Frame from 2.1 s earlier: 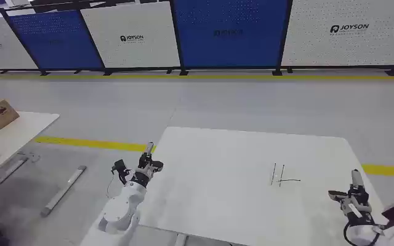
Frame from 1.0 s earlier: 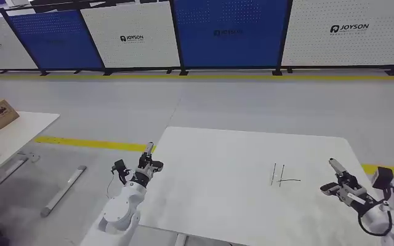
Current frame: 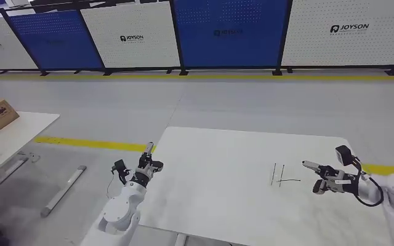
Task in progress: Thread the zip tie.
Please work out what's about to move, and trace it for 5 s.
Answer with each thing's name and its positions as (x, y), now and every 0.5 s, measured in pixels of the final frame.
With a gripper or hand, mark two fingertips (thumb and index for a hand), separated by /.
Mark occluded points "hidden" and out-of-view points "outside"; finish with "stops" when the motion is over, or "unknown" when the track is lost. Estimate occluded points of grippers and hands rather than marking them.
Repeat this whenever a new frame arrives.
robot's right gripper: (303, 162)/(313, 187) (301, 166)/(311, 190) (296, 176)/(312, 194) (296, 171)/(309, 191) (292, 166)/(306, 187) (285, 164)/(302, 183) (285, 164)/(301, 182) (289, 168)/(303, 185) (290, 172)/(299, 183) (292, 175)/(297, 182) (295, 178)/(295, 178)

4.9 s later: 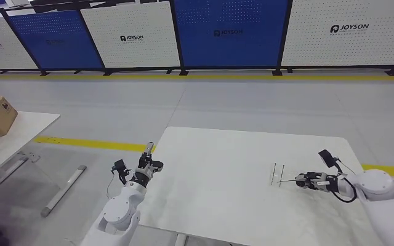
black zip tie: (289, 181) (294, 175) (289, 171) (281, 166) (270, 161) (263, 162) (263, 162) (263, 162) (258, 165) (253, 168) (251, 169)
robot's left gripper: (158, 161)/(150, 140) (158, 161)/(150, 140) (158, 161)/(150, 140) (158, 161)/(150, 140) (158, 161)/(150, 140) (158, 161)/(150, 140) (184, 161)/(179, 141) (193, 166)/(194, 145) (225, 188)/(236, 174) (230, 186)/(240, 171) (239, 180)/(247, 164)
robot's right gripper: (295, 179)/(295, 179) (302, 173)/(302, 173) (303, 174)/(303, 174) (287, 161)/(287, 161) (282, 159)/(282, 159) (271, 161)/(271, 161) (271, 161)/(271, 161) (271, 161)/(271, 161) (271, 161)/(271, 161) (265, 166)/(265, 166) (256, 167)/(256, 167)

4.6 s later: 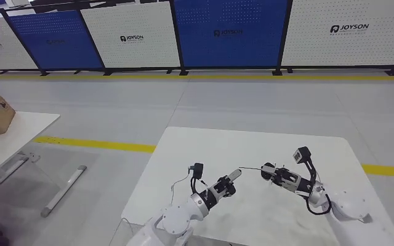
robot's left gripper: (232, 183)/(241, 169) (240, 181)/(248, 165) (245, 173)/(247, 152) (248, 177)/(253, 158) (250, 169)/(253, 159) (252, 167)/(253, 160) (252, 164)/(252, 164) (251, 167)/(253, 161) (250, 168)/(252, 161) (252, 166)/(252, 166) (248, 166)/(248, 165)
robot's right gripper: (260, 167)/(260, 167) (256, 167)/(256, 167) (256, 167)/(256, 167) (256, 167)/(256, 167) (256, 167)/(256, 167) (256, 167)/(256, 167) (256, 167)/(256, 167) (256, 167)/(256, 167) (256, 167)/(256, 167) (256, 167)/(256, 168) (277, 164)/(270, 177)

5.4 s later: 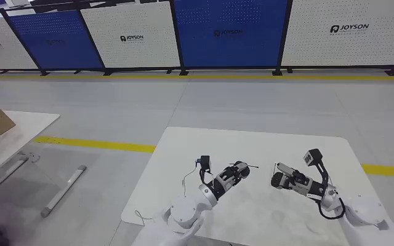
black zip tie: (244, 165) (229, 150) (222, 143) (221, 143) (222, 144) (222, 145) (223, 146) (227, 164) (229, 172) stops
robot's left gripper: (247, 161)/(247, 161) (232, 146)/(231, 146) (224, 139)/(223, 139) (222, 139)/(222, 139) (230, 156)/(230, 155) (228, 147)/(228, 147) (225, 143)/(225, 143) (232, 163)/(232, 162) (232, 168)/(232, 168) (234, 172)/(234, 172) (234, 172)/(234, 172)
robot's right gripper: (278, 165)/(271, 178) (278, 165)/(271, 178) (278, 165)/(271, 178) (278, 165)/(271, 178) (278, 165)/(271, 178) (278, 165)/(271, 178) (278, 165)/(271, 178) (278, 165)/(271, 178) (278, 165)/(271, 178) (278, 164)/(271, 178) (276, 161)/(290, 171)

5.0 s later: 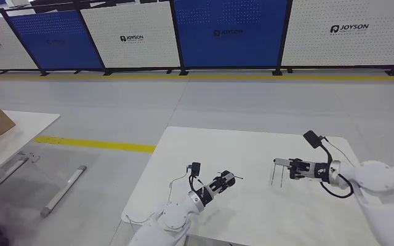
robot's right gripper: (274, 161)/(289, 171) (268, 160)/(287, 169) (264, 166)/(290, 167) (263, 168)/(291, 167) (263, 171)/(289, 172) (261, 167)/(287, 170) (262, 165)/(292, 171) (261, 165)/(292, 170) (270, 169)/(286, 172) (276, 172)/(289, 175) (276, 174)/(287, 177)

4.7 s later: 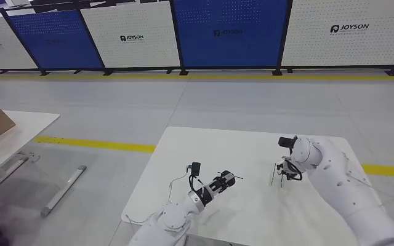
black zip tie: (283, 176) (283, 176) (282, 175) (282, 173) (281, 170) (289, 171) (289, 170) (281, 170) stops
robot's right gripper: (276, 173)/(287, 175) (275, 175)/(286, 177) (276, 175)/(284, 177) (280, 174)/(280, 174) (279, 169)/(279, 170) (289, 170)/(289, 170) (289, 171)/(289, 171) (280, 164)/(280, 164) (274, 169)/(274, 169) stops

